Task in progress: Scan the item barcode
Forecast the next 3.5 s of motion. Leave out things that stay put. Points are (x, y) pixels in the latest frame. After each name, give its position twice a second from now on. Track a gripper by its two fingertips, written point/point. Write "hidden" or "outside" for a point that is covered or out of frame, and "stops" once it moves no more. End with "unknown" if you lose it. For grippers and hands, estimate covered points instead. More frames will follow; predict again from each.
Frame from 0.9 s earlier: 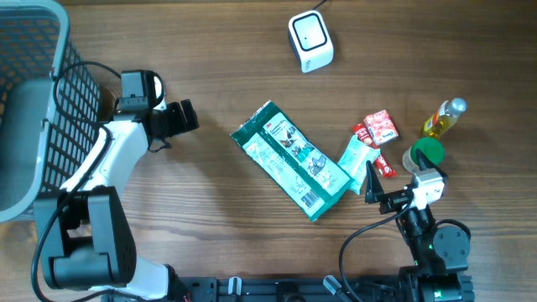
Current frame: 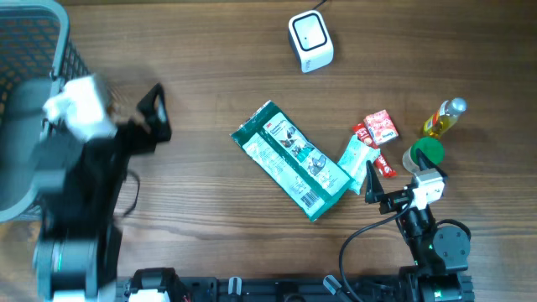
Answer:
robot's left gripper: (108, 95)/(158, 86) (83, 183)/(142, 179) (86, 154)/(145, 166) (132, 147)/(176, 150) (140, 162)/(182, 158) stops

